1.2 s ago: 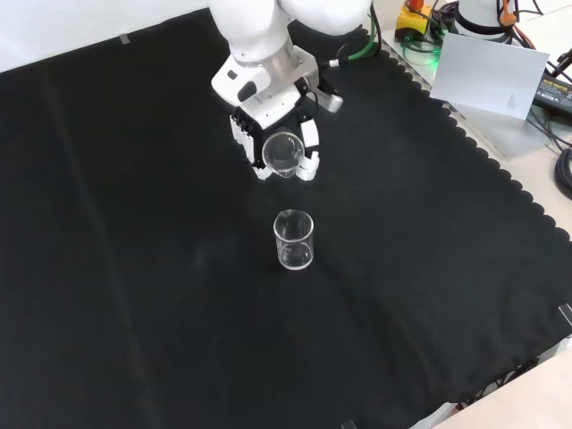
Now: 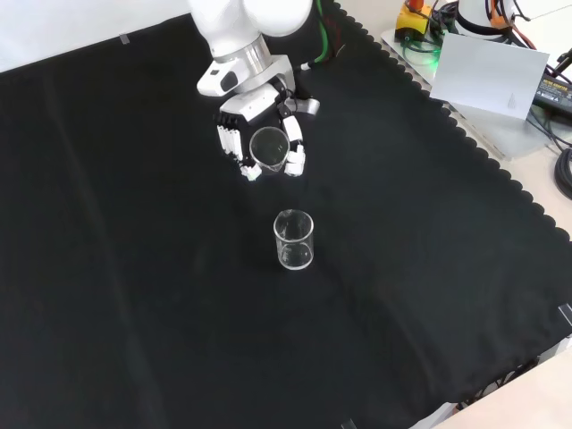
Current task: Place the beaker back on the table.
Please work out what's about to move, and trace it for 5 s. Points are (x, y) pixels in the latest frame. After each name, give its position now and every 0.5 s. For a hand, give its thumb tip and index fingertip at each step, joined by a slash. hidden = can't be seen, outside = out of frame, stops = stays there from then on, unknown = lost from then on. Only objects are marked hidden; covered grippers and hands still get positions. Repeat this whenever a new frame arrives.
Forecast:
clear glass beaker: (271, 154) (270, 164) (269, 174) (265, 179) (260, 179) (259, 183) (259, 184) (258, 182) (258, 184) (255, 186) (246, 188)
white robot hand: (291, 173)/(255, 176) (291, 182)/(255, 186) (291, 191)/(255, 195) (287, 196)/(251, 200) (281, 195)/(245, 199) (281, 199)/(245, 203) (280, 200)/(245, 203) (278, 198)/(243, 201) (279, 200)/(243, 202) (278, 200)/(236, 204) (271, 195)/(219, 201)

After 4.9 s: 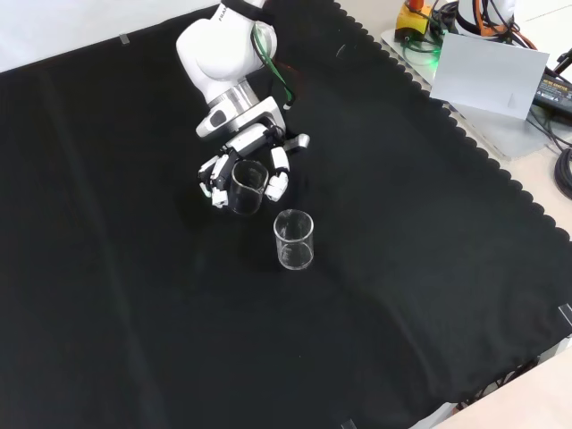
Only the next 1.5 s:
white robot hand: (272, 196)/(221, 203) (266, 190)/(212, 194) (257, 178)/(199, 180) (260, 163)/(197, 161)

